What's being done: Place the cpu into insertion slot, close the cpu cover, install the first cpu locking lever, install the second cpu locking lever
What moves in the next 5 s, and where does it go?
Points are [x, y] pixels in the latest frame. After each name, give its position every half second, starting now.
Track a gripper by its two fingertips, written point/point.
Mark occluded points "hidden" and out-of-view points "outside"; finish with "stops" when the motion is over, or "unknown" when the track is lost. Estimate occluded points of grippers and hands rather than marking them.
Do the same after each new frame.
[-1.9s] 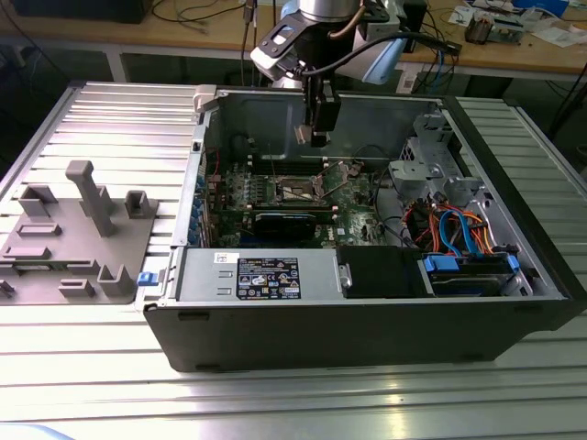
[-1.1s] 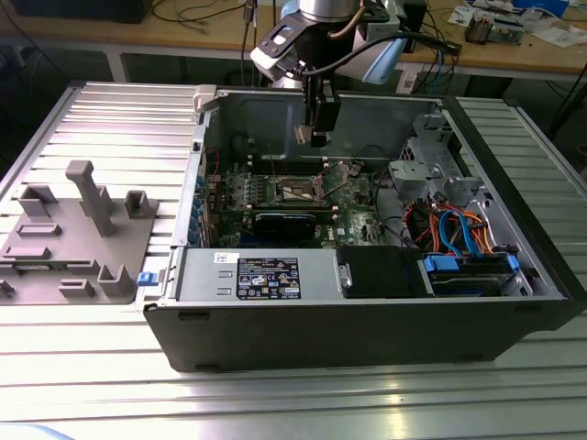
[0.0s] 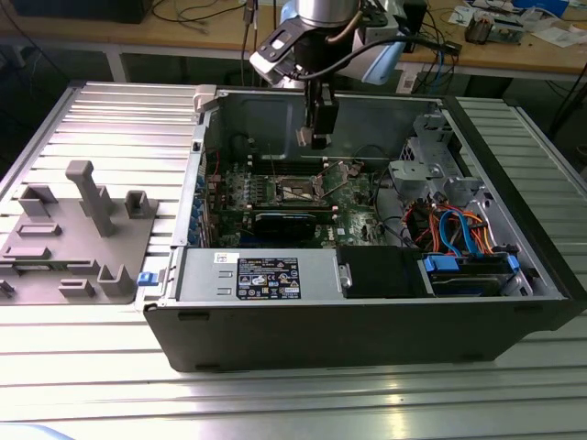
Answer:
square silver CPU: [310, 137] [311, 139] [310, 139] [310, 140] [310, 141] [310, 144] [309, 147] [309, 150] stops
gripper: [318, 149]/[314, 131] [317, 150]/[313, 133] [316, 151]/[313, 134] [316, 152]/[312, 134] [316, 152]/[312, 134] [315, 153]/[312, 136] [315, 159]/[312, 142] [314, 161]/[311, 144] stops

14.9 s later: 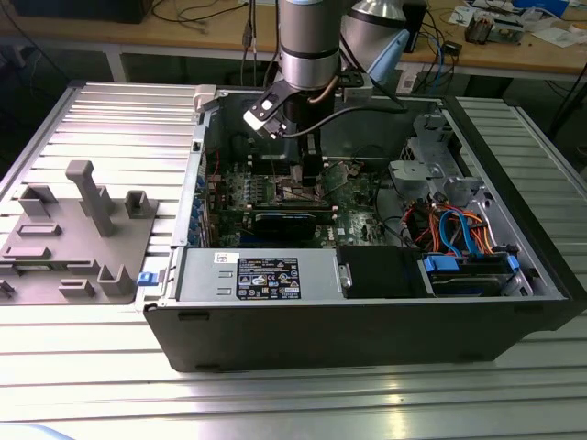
square silver CPU: [304, 173] [303, 175] [302, 177] [301, 179] [300, 181] [298, 182] [297, 184] stops
gripper: [308, 185]/[306, 168] [307, 186]/[304, 169] [306, 189]/[303, 171] [304, 191]/[302, 174] [303, 192]/[301, 175] [302, 194]/[300, 177] [301, 196]/[299, 179] [300, 197]/[299, 180] stops

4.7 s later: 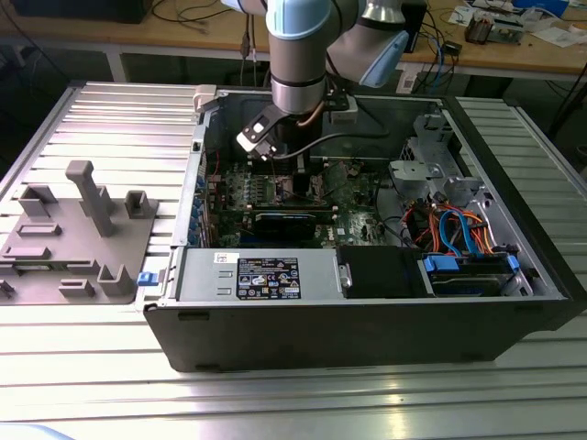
gripper: [299, 199]/[297, 182] [299, 200]/[297, 183] [299, 200]/[297, 183] [299, 201]/[297, 181] [299, 200]/[297, 180] [300, 198]/[298, 178] [300, 193]/[298, 176] [298, 188]/[297, 179] stops

